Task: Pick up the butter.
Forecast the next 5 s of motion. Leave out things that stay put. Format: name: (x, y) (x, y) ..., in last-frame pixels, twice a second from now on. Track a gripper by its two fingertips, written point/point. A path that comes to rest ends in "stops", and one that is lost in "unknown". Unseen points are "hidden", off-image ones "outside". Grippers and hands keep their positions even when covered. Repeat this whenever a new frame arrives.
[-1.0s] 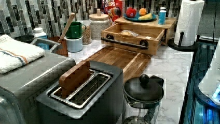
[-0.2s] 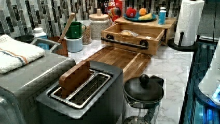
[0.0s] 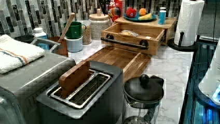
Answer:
black robot gripper: (104, 15)/(108, 13) (110, 14)/(114, 11) (116, 10)/(123, 8) (125, 10)/(135, 8) (132, 15)/(146, 14) (134, 19)/(150, 18) (136, 25)/(152, 25) (136, 32)/(152, 33) (138, 36)/(152, 38) (140, 37)/(150, 38) (143, 38)/(149, 39)

